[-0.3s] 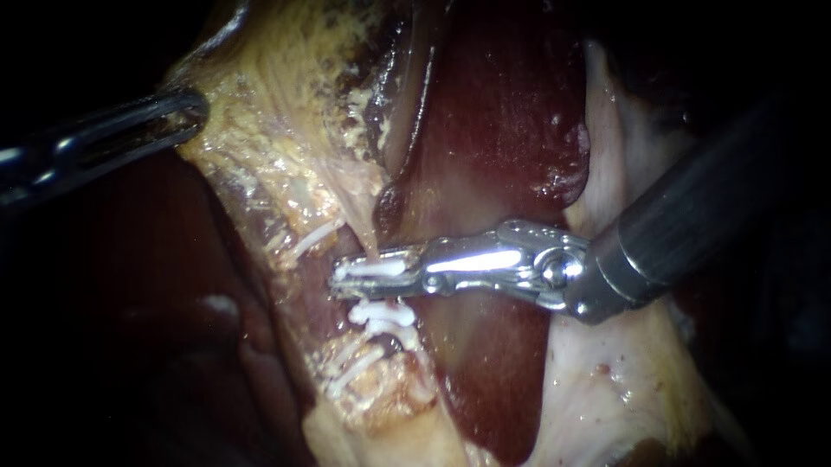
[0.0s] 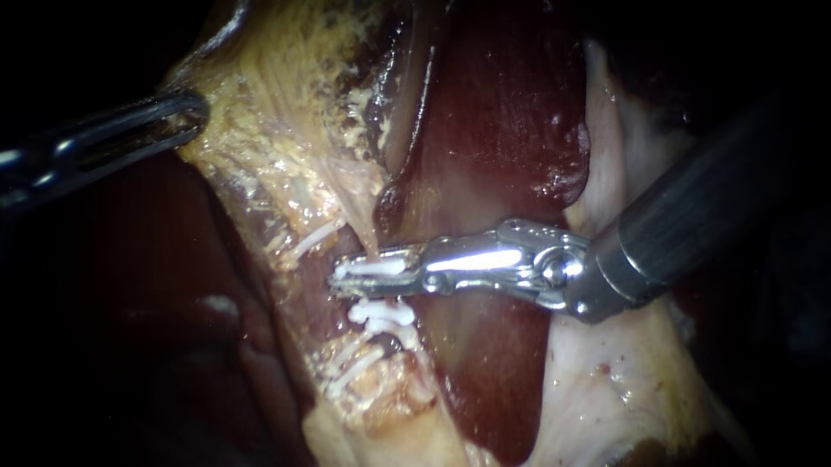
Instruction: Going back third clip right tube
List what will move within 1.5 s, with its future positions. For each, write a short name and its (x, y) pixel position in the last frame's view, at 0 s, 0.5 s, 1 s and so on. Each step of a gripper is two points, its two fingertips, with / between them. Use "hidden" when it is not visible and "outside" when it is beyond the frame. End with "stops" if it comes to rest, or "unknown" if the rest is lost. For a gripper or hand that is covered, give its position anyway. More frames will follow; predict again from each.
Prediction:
yellowish gallbladder tissue: (296, 110) (297, 110) (299, 111) (319, 116)
left gripper: (205, 104)/(204, 122) (205, 105)/(204, 123) (205, 106)/(204, 124) (243, 121)/(240, 139)
right gripper: (335, 266)/(331, 291) (363, 259)/(357, 314) (427, 247)/(426, 322) (472, 231)/(479, 315)

